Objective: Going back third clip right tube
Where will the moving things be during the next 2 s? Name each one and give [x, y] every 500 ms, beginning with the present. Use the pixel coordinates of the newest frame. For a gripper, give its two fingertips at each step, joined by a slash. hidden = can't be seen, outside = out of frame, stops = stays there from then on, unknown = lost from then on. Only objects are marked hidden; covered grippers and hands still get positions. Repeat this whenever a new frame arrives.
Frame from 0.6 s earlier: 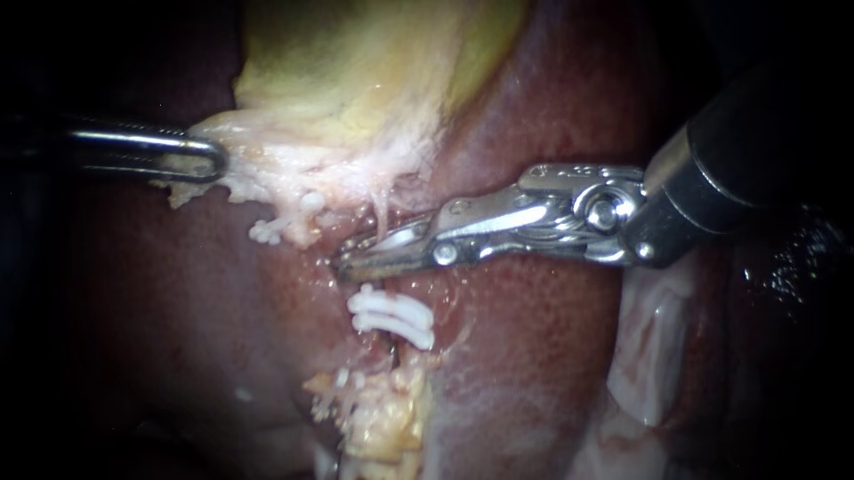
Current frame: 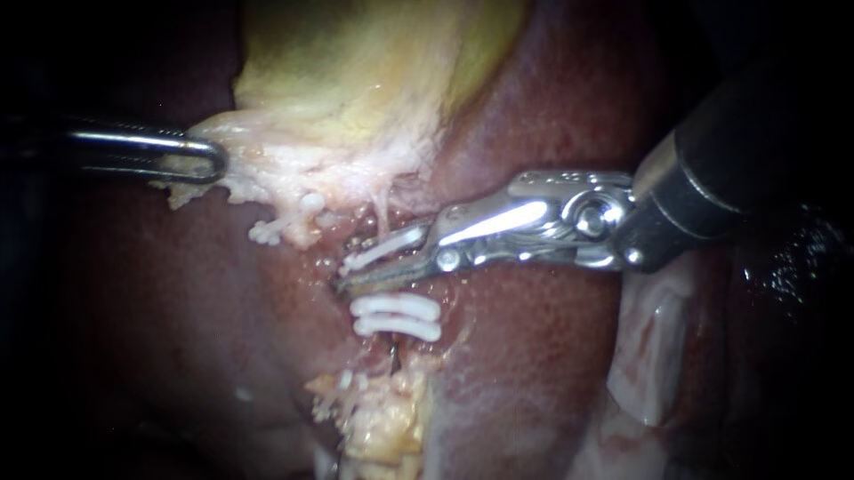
white surgical clip: [384, 248] [379, 243] [379, 244] [395, 243] [407, 243]
left gripper: [226, 159]/[222, 168] [224, 160]/[220, 169] [222, 161]/[218, 171] [245, 167]/[240, 176] [264, 171]/[259, 180]
right gripper: [347, 245]/[336, 285] [370, 225]/[358, 293] [447, 219]/[447, 303] [483, 220]/[485, 306] [511, 221]/[515, 309]

